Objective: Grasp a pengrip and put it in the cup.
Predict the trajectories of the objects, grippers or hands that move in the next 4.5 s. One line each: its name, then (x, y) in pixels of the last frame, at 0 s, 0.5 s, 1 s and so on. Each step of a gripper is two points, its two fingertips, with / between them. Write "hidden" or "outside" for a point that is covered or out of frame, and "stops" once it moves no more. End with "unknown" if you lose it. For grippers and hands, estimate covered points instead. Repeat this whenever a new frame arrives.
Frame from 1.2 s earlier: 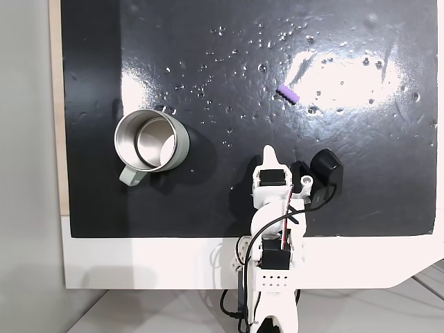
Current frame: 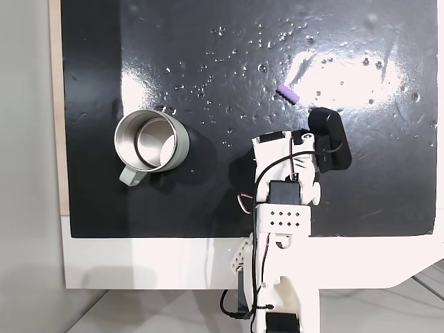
gripper: (274, 140)/(274, 140) (278, 125)/(278, 125) (278, 110)/(279, 109) (279, 112)/(288, 93) (291, 102)/(302, 83) (289, 104)/(300, 86) (288, 108)/(289, 107) (266, 102)/(267, 101) (189, 110)/(188, 108) (140, 128)/(139, 127)

